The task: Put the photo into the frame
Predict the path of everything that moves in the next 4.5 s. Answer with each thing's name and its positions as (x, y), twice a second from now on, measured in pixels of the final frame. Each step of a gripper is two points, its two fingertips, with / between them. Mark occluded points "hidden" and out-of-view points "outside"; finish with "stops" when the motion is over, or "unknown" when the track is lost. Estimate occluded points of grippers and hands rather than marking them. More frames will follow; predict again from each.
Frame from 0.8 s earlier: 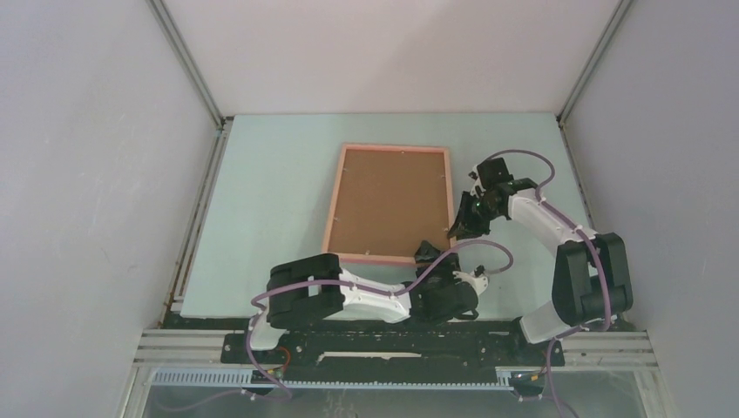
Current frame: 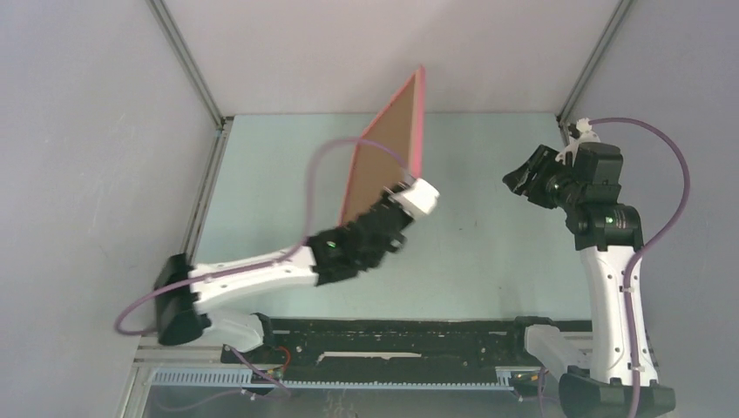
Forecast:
pink picture frame with photo: (387, 157) (410, 169) (362, 183) (354, 198) (354, 206) (351, 208) (345, 213) (339, 212) stops
robot's left gripper: (398, 192)/(404, 196) (365, 198)/(370, 199) (313, 225)/(314, 221) (305, 257)/(310, 242) (279, 257)/(291, 234) (250, 223)/(269, 205) (243, 227)/(265, 209) (240, 222)/(264, 205) (244, 220)/(269, 204) (253, 176)/(281, 173)
robot's right gripper: (505, 178)/(521, 185) (491, 194)/(506, 201) (443, 222)/(460, 227) (409, 227)/(424, 235) (401, 203)/(412, 207) (405, 206)/(410, 205) (394, 195)/(398, 192) (361, 184)/(361, 183) (344, 195)/(360, 177) (429, 161)/(465, 151)

